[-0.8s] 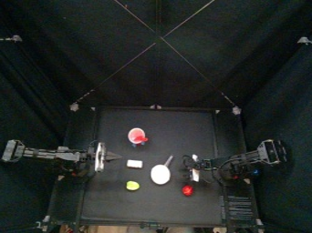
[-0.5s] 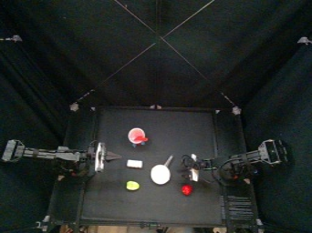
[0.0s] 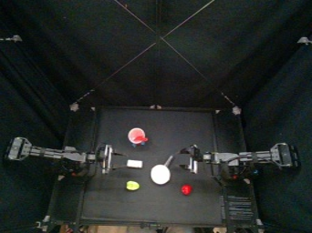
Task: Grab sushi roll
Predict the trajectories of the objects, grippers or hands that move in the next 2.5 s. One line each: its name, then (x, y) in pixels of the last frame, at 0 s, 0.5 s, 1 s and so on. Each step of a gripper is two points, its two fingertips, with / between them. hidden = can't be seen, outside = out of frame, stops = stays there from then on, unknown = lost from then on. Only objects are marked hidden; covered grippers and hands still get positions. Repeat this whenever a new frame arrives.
robot's left gripper: (126, 155)/(124, 167) (136, 158)/(134, 170) (137, 157)/(136, 168) stops

